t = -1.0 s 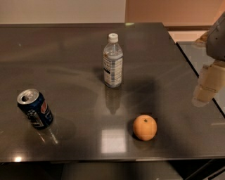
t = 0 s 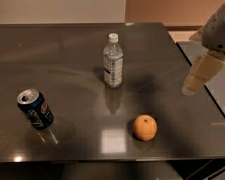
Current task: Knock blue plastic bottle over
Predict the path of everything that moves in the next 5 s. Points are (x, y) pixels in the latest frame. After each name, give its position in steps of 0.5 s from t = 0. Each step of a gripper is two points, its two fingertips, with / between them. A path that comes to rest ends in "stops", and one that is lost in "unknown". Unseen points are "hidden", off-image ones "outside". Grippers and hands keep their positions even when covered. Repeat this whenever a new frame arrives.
clear plastic bottle with blue and white label: (113, 63) (113, 63) (113, 63) (113, 63) (113, 63) (113, 63) (113, 63) (114, 61) (117, 58) (127, 58) (132, 61)
robot gripper with beige fingers: (188, 91)/(193, 39) (169, 82)/(179, 35) (147, 72)/(161, 31) (129, 67)/(146, 29) (112, 65)/(129, 30) (108, 67)/(124, 34) (105, 67)/(121, 38) (106, 63)/(114, 48) (109, 59)/(116, 47) (119, 59)/(122, 48) (124, 64)/(125, 52)

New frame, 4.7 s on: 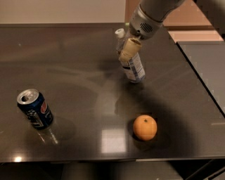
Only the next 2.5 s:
clear plastic bottle with blue and white label: (130, 58) (132, 63) (134, 69) (133, 72) (128, 77) (125, 81)
robot gripper with beige fingers: (122, 59)/(124, 49) (124, 66)/(125, 54) (127, 72)/(126, 59) (125, 78)/(123, 63) (127, 88)/(118, 61) (130, 95)/(114, 58)

